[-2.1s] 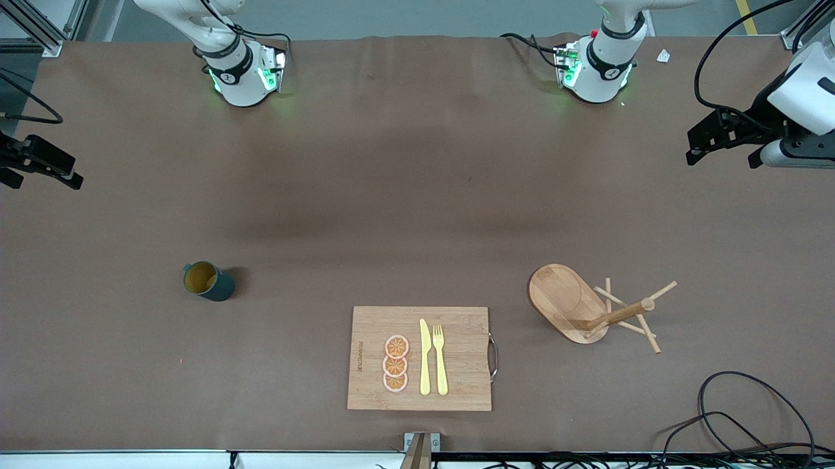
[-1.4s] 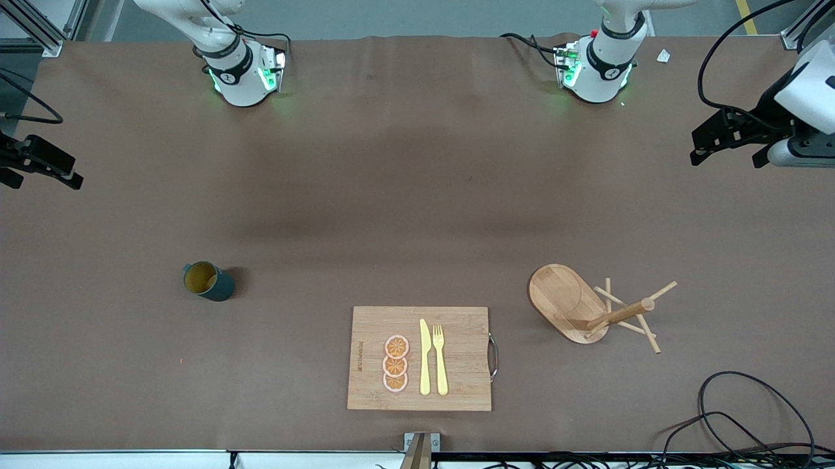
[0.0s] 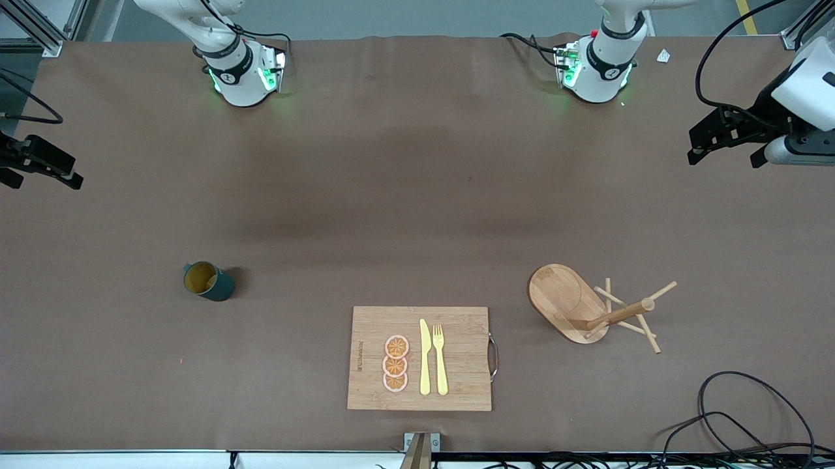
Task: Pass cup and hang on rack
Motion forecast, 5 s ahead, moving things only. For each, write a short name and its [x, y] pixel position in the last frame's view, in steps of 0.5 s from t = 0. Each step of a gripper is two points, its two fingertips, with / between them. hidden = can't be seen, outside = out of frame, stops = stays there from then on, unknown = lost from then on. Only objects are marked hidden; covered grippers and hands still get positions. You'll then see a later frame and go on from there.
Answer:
dark teal cup: [209, 280] [209, 280] [209, 280] [209, 280] [209, 280] [209, 280] [209, 280] [209, 280] [217, 283] [265, 287] [373, 264]
robot's right gripper: [23, 183]/[78, 184] [23, 183]/[78, 184] [23, 183]/[78, 184] [38, 189]/[91, 190] [113, 246]/[158, 246] [149, 274]/[190, 277] [186, 283]/[222, 287] [203, 279]/[226, 282] [219, 281]/[221, 281] [269, 283]/[271, 283] [400, 254]/[401, 254]

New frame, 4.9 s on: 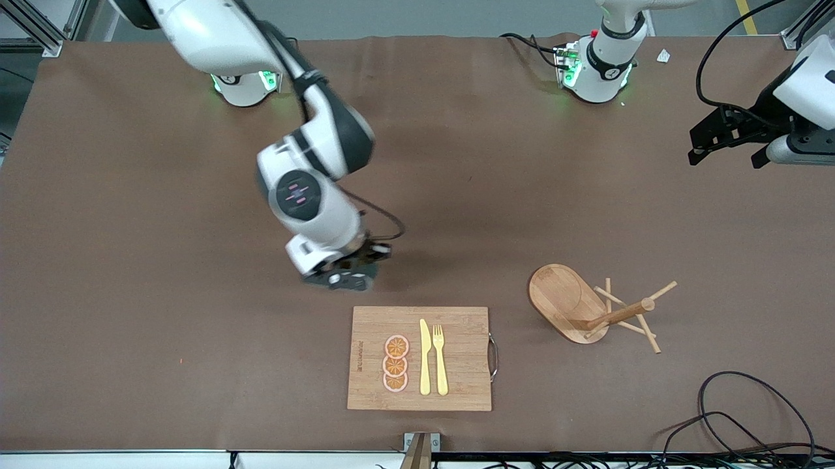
dark teal cup: [361, 267] [409, 256] [456, 244] [485, 237] stops
robot's left gripper: [692, 161]/[750, 164] [692, 161]/[750, 164] [687, 163]/[744, 163] [667, 162]/[723, 161] [622, 170]/[677, 165] [555, 180]/[607, 171] [497, 185]/[543, 171] [460, 190]/[498, 170] [449, 209]/[476, 180] [448, 224]/[472, 196] [453, 230]/[473, 204]
robot's right gripper: [367, 258]/[368, 258] [462, 249]/[464, 249] [490, 230]/[492, 230] [474, 237]/[501, 238] [331, 296]/[372, 302] [164, 307]/[207, 317] [62, 257]/[109, 263] [49, 186]/[100, 193] [25, 217]/[78, 223] [14, 217]/[66, 225] [17, 215]/[69, 223]

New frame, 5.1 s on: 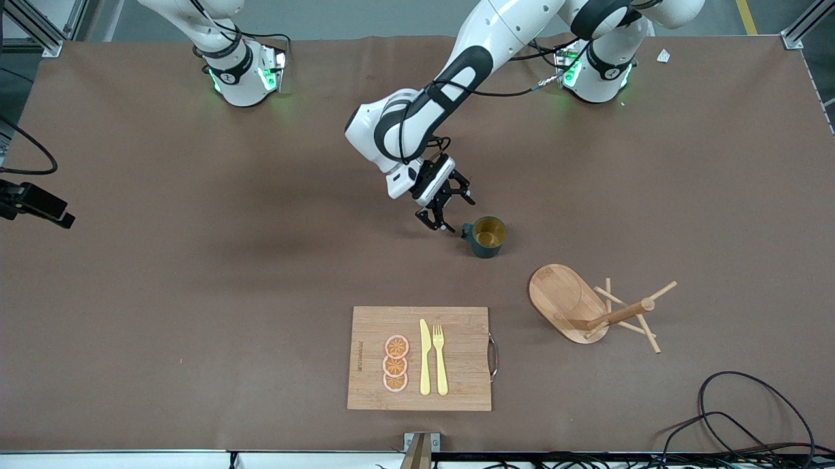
dark teal cup: [485, 237] [485, 237] [485, 237] [486, 236] [487, 236] [485, 236] [482, 237] [494, 241] [520, 260] [545, 270] [562, 275]
robot's left gripper: [454, 230]/[472, 204] [457, 229]/[471, 207] [463, 233]/[474, 217] [465, 231]/[473, 220] [466, 229]/[470, 223] [464, 227]/[469, 221] [458, 225]/[463, 219] [473, 222]/[480, 215] [506, 241]/[512, 234] [552, 256]/[555, 247] [574, 267]/[576, 258]

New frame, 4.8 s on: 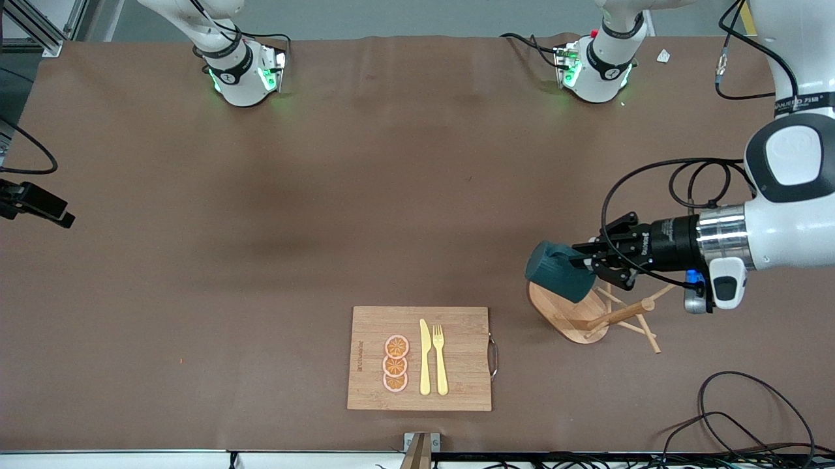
dark teal cup: [561, 271] [565, 282] [588, 290] [597, 294] stops
robot's left gripper: [571, 261]/[573, 251] [577, 274]/[578, 265] [603, 284]/[604, 275] [616, 290]/[616, 280] [614, 291]/[615, 282] [611, 293]/[611, 283] [617, 305]/[617, 279] [610, 298]/[615, 256] [583, 282]/[615, 257] [643, 236]/[701, 228] [690, 200]/[749, 192]

